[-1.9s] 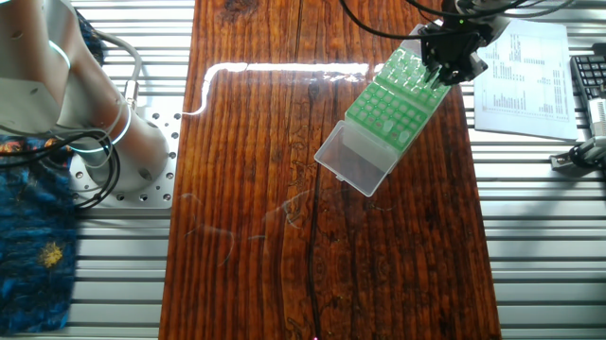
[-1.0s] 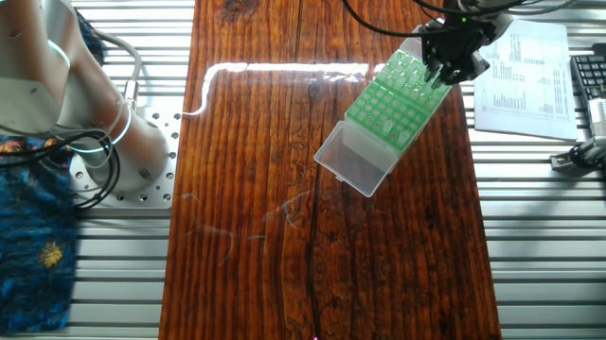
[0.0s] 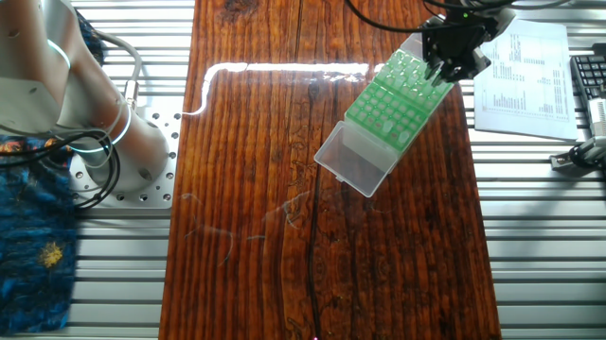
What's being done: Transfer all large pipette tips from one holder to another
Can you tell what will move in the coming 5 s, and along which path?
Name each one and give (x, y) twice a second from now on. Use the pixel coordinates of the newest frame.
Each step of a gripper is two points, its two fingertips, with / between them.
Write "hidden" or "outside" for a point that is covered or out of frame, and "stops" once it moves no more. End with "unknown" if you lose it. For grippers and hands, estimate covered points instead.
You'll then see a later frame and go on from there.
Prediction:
large clear pipette tip: (422, 94) (423, 93) (424, 91) (425, 88) (427, 84) (429, 80) (432, 76) (436, 72) (440, 68) (448, 60) (461, 47)
gripper: (429, 80)/(433, 83) (431, 78)/(434, 81) (432, 75)/(436, 79) (432, 73)/(435, 76) (431, 69)/(435, 73) (432, 68)/(435, 71) (436, 62)/(440, 66) (439, 58)/(443, 62) (444, 52)/(448, 55) (451, 46)/(455, 49) (461, 38)/(465, 41)

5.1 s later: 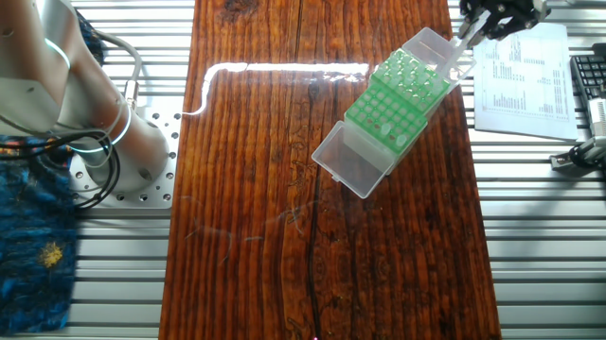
large clear pipette tip: (463, 44) (447, 59) (433, 72) (421, 79) (415, 81) (414, 85) (418, 94) (420, 95) (417, 97) (415, 99) (413, 101)
gripper: (462, 38)/(466, 42) (446, 47)/(451, 50) (431, 57)/(435, 61) (424, 61)/(429, 65) (417, 65)/(422, 69) (417, 69)/(422, 73) (420, 78)/(425, 82) (423, 79)/(427, 83) (417, 82)/(422, 86) stops

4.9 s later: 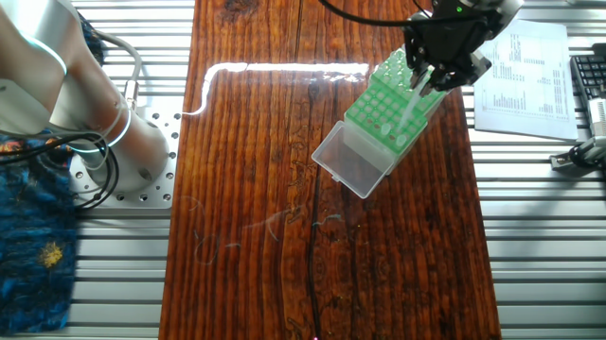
large clear pipette tip: (413, 101) (412, 103) (408, 110) (391, 139) stops
gripper: (415, 86)/(419, 90) (415, 87)/(420, 90) (415, 87)/(419, 91) (412, 85)/(422, 93) (422, 79)/(431, 87) (428, 72)/(438, 79) (437, 89)/(447, 94) (453, 85)/(463, 90) (445, 84)/(456, 88) (435, 88)/(445, 92) (432, 87)/(442, 91)

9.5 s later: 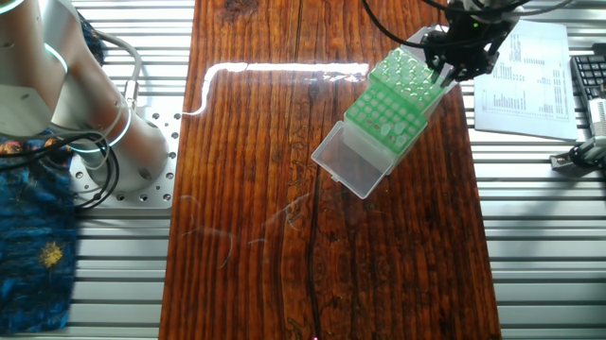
large clear pipette tip: (430, 94) (432, 90) (434, 87) (437, 83) (444, 78) (453, 70) (461, 64) (470, 58) (479, 52) (466, 65) (447, 81)
gripper: (435, 82)/(440, 84) (436, 79)/(440, 81) (437, 76)/(442, 78) (441, 73)/(446, 75) (448, 67)/(452, 69) (457, 59)/(462, 62) (465, 52)/(470, 55) (478, 44)/(483, 47) (478, 45)/(483, 48) (463, 57)/(469, 60) (451, 66)/(456, 69)

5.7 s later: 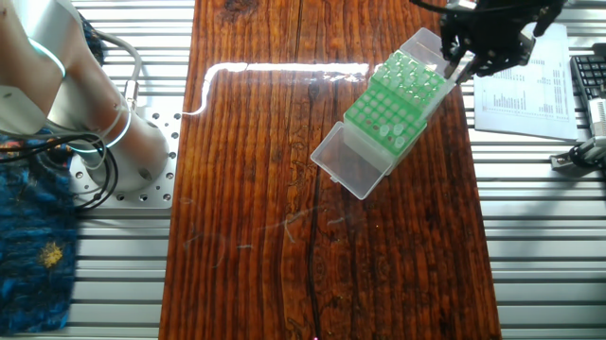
large clear pipette tip: (444, 89) (439, 95) (436, 97) (431, 104) (425, 110) (412, 127) (402, 139) stops
gripper: (449, 75)/(454, 78) (437, 82)/(443, 85) (440, 85)/(445, 87) (440, 87)/(445, 89) (440, 88)/(445, 90) (437, 86)/(449, 91) (442, 79)/(453, 86) (440, 72)/(449, 80) (437, 61)/(443, 70) (431, 66)/(436, 74) (424, 72)/(429, 80)

